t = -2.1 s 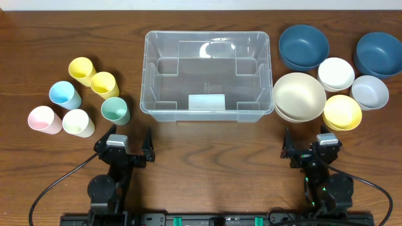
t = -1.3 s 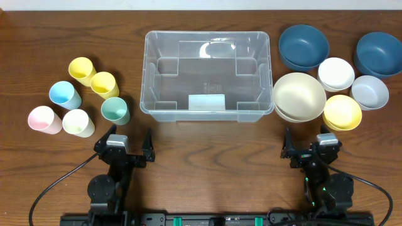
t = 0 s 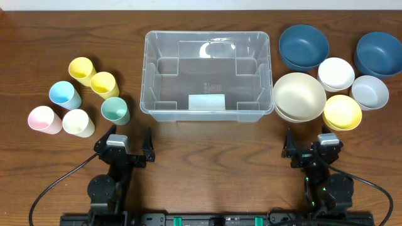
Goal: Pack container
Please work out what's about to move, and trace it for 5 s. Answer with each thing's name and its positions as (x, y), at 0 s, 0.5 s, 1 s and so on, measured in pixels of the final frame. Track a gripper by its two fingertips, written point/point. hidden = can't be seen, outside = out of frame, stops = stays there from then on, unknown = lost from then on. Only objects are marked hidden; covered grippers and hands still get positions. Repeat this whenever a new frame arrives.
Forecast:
large cream bowl: (299, 97) (299, 97) (299, 97) (299, 97) (299, 97) (299, 97) (299, 97) (297, 99) (296, 100) (308, 90) (305, 68)
robot's right gripper: (283, 128)/(317, 124) (319, 102)/(362, 104) (290, 82)/(322, 86) (311, 87)/(335, 111) (306, 105)/(323, 128) (298, 113)/(309, 127) (301, 115)/(306, 122) (303, 117)/(307, 122) (312, 117)/(312, 117) (323, 116)/(323, 116) (338, 71)/(338, 71)

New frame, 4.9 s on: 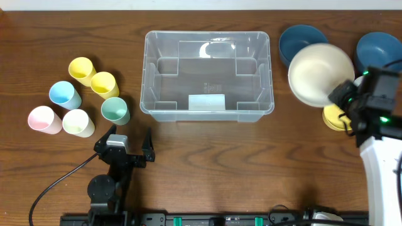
large cream bowl: (321, 75) (263, 49) (225, 56) (225, 59) (226, 62) (229, 62) (227, 68) (217, 83) stops
robot's right gripper: (340, 89)/(340, 89) (281, 54)/(282, 55) (246, 61)/(246, 61) (246, 66)/(246, 66) (247, 64)/(247, 64) (253, 58)/(253, 58) (253, 59)/(256, 60) (246, 61)/(255, 62) (218, 71)/(224, 70) (218, 79)/(223, 78) (222, 77)/(227, 76)

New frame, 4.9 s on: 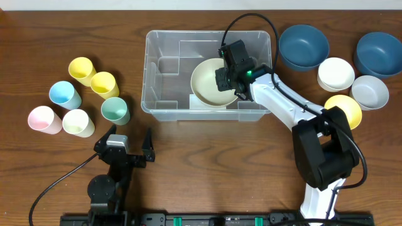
large cream bowl: (217, 83) (218, 82) (225, 78) (227, 77) (229, 76) stops
large blue bowl: (304, 48) (304, 48) (304, 48) (304, 48) (304, 48) (304, 48) (304, 48) (304, 48) (303, 48) (296, 51) (294, 53)
robot's right gripper: (221, 77)/(226, 76) (229, 73)/(234, 72) (239, 67)/(244, 66) (243, 63)/(248, 62) (237, 62)/(252, 61) (214, 44)/(241, 38) (285, 37)/(310, 43) (293, 55)/(307, 64) (297, 57)/(310, 71) (296, 69)/(302, 76) (304, 70)/(305, 70)

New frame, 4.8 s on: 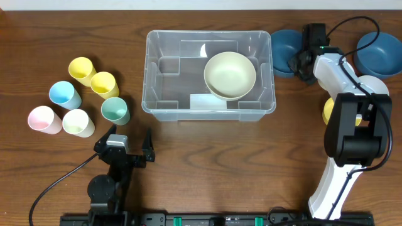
large blue bowl: (289, 53) (302, 52) (314, 34) (282, 25) (240, 42) (231, 57) (231, 62) (228, 65) (226, 68) (225, 70) (226, 73)
robot's right gripper: (299, 69)/(300, 71) (316, 70)/(316, 70) (332, 43)/(332, 43) (303, 24)/(303, 24) (252, 49)/(252, 49) (254, 61)/(254, 61) (254, 65)/(254, 65) (245, 68)/(253, 69) (249, 67)/(249, 67) (246, 67)/(252, 68) (241, 67)/(257, 68)

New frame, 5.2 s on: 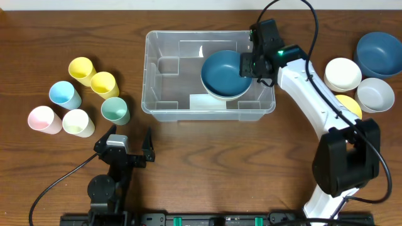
large blue bowl: (379, 55) (379, 55) (379, 55) (379, 55) (379, 56) (378, 56) (376, 55) (358, 29) (279, 16) (230, 39) (224, 56)
small white bowl: (342, 75) (342, 75) (342, 75) (342, 75) (340, 75) (338, 75) (331, 78) stops
robot's right gripper: (240, 66)/(256, 67) (314, 27)/(337, 39) (375, 46)/(390, 65) (400, 72)/outside (401, 61)/outside (384, 72)/(388, 78) (388, 72)/(389, 74) outside (285, 21)/(286, 21) (242, 44)/(244, 44) (243, 61)/(244, 61)

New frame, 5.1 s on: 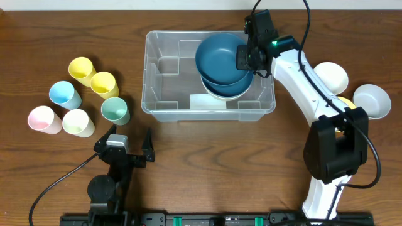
large blue bowl: (223, 59) (226, 67) (228, 72) stops
robot's right gripper: (243, 61)/(244, 61) (244, 67)/(246, 67) (237, 65)/(253, 65) (260, 43)/(281, 47) (334, 51)/(354, 68) (327, 76)/(342, 90) (333, 81)/(345, 93) (335, 82)/(346, 93) (335, 87)/(342, 94) (339, 89)/(339, 89) (340, 76)/(340, 76)

